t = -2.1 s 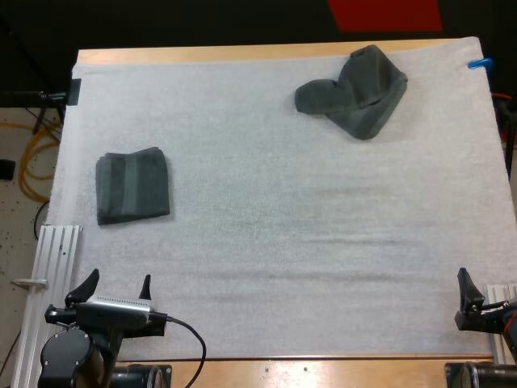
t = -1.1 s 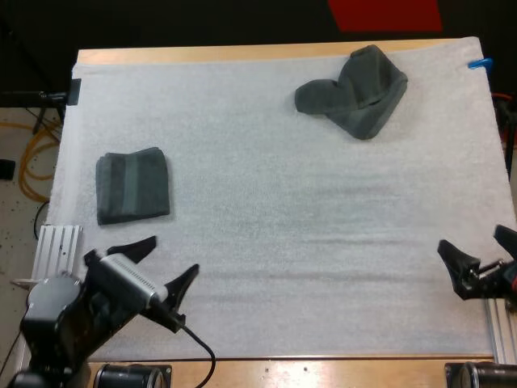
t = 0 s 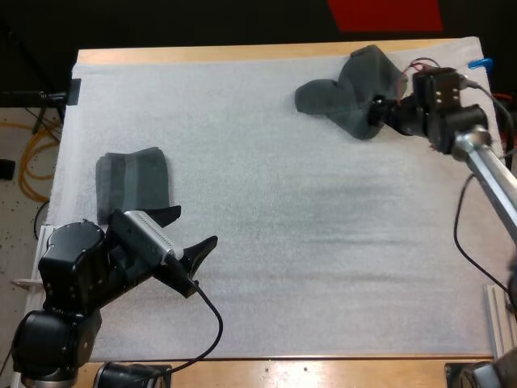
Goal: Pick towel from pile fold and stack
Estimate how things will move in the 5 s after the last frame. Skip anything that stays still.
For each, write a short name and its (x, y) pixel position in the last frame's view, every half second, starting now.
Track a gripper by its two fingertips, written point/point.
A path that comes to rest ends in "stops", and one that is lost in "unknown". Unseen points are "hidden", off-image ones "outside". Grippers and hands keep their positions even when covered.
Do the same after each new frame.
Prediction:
dark gray towel: (358, 94) (358, 94) (359, 88) (380, 127) (373, 179) (317, 236) (305, 248) stops
robot's left gripper: (181, 214)/(214, 237) (182, 214)/(214, 237) (182, 214)/(214, 237) (189, 218)/(219, 243) (190, 219)/(219, 244) (190, 219)/(219, 244) (190, 219)/(219, 244) (190, 219)/(219, 244) (190, 220)/(219, 244) (190, 220)/(219, 244) (208, 210)/(235, 224)
robot's right gripper: (372, 111)/(417, 108) (360, 104)/(396, 112) (378, 86)/(378, 86) (422, 54)/(423, 54) (323, 168)/(323, 167) (256, 275)/(264, 261) (278, 239)/(306, 207) (366, 185)/(404, 171) (368, 201)/(396, 196) (370, 206)/(381, 204) (387, 205)/(387, 205)

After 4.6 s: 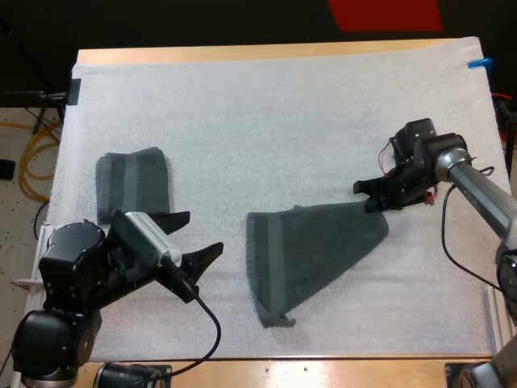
dark gray towel: (305, 248) (308, 248) (311, 247) (311, 247) (311, 247) (310, 240) (312, 199) (311, 190) (302, 251) (303, 247) (302, 229)
robot's left gripper: (190, 220)/(219, 244) (220, 209)/(246, 222) (248, 205)/(279, 210) (262, 208)/(290, 211) (272, 217)/(297, 216) (279, 220)/(280, 220) (270, 144)/(271, 144) (245, 165)/(246, 166) (251, 227)/(253, 228) (260, 180)/(261, 181) (251, 161)/(252, 161)
robot's right gripper: (374, 205)/(377, 205) (387, 205)/(387, 205) (387, 205)/(387, 205) (387, 205)/(387, 205) (387, 205)/(387, 205) (387, 205)/(387, 205) (388, 153)/(388, 153) (376, 153)/(376, 153) (389, 234)/(389, 234) (363, 180)/(363, 180) (357, 158)/(357, 158)

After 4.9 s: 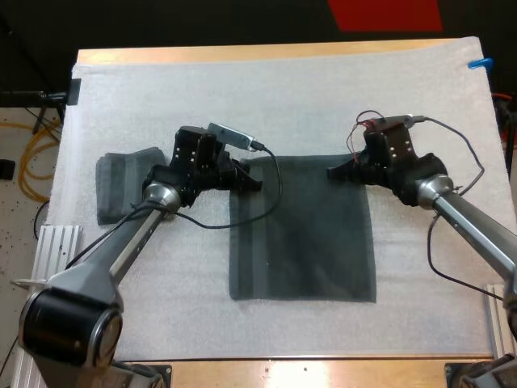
robot's left gripper: (253, 164)/(254, 164) (243, 147)/(262, 152) (223, 133)/(251, 142) (191, 205)/(221, 216) (184, 257)/(213, 266) (184, 258)/(213, 266) (185, 254)/(214, 263) (199, 257)/(226, 261) (220, 273)/(245, 271) (236, 280)/(257, 275) (249, 278)/(250, 278)
robot's right gripper: (359, 160)/(359, 160) (344, 157)/(366, 147) (353, 145)/(394, 126) (391, 196)/(437, 180) (389, 270)/(429, 264) (356, 284)/(389, 286) (351, 283)/(367, 285) (359, 284)/(360, 284) stops

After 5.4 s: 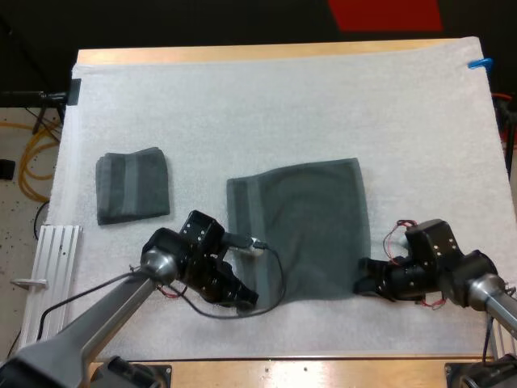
dark gray towel: (301, 234) (299, 231) (296, 212) (297, 207) (299, 205) stops
robot's left gripper: (251, 300)/(251, 300) (253, 268)/(253, 268) (242, 212)/(242, 212) (244, 202)/(244, 202) (239, 201)/(245, 198) (229, 179)/(247, 175) (203, 149)/(229, 155) (174, 195)/(206, 205) (172, 212)/(204, 220) stops
robot's right gripper: (359, 286)/(360, 286) (356, 271)/(357, 271) (344, 213)/(344, 213) (353, 198)/(354, 199) (358, 182)/(372, 198) (349, 170)/(368, 177) (359, 160)/(388, 156) (387, 194)/(427, 184) (387, 199)/(428, 192) (353, 207)/(385, 202) (341, 197)/(369, 196)

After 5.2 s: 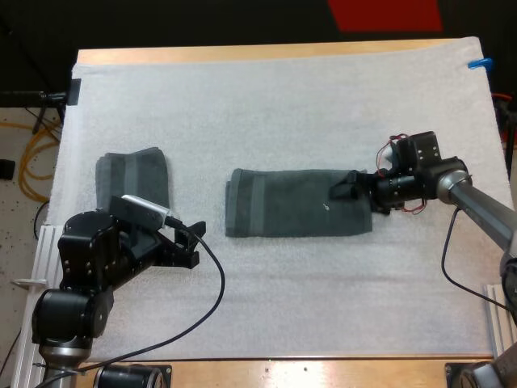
dark gray towel: (300, 203) (305, 204) (365, 196) (348, 199) (331, 202) stops
robot's left gripper: (172, 215)/(204, 222) (172, 215)/(204, 222) (172, 215)/(204, 222) (172, 215)/(204, 222) (172, 215)/(204, 222) (172, 215)/(204, 222) (174, 215)/(206, 221) (227, 211)/(258, 209) (277, 203)/(307, 194) (305, 216)/(336, 205) (317, 222)/(340, 215)
robot's right gripper: (334, 199)/(358, 201) (361, 204)/(363, 204) (418, 183)/(420, 182) (330, 196)/(331, 196) (303, 199)/(326, 196) (281, 218)/(310, 208) (292, 217)/(323, 198) (344, 206)/(384, 176) (386, 227)/(433, 195) (393, 232)/(440, 201) (393, 232)/(440, 201)

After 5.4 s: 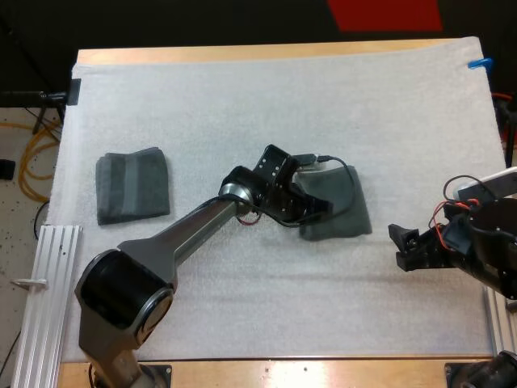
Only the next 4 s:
dark gray towel: (332, 204) (220, 173) (140, 168) (138, 171) (135, 174) stops
robot's left gripper: (326, 218)/(328, 217) (221, 173)/(222, 173) (139, 164)/(140, 164) (127, 166)/(134, 167) (100, 167)/(128, 170) (138, 188)/(163, 186) (126, 151)/(153, 149) (131, 124)/(162, 126) (137, 134)/(170, 142)
robot's right gripper: (393, 232)/(440, 201) (396, 230)/(444, 199) (394, 225)/(442, 195) (377, 232)/(420, 197) (369, 232)/(409, 196) (367, 229)/(408, 194) (365, 230)/(405, 194) (335, 201)/(374, 170) (432, 160)/(482, 146)

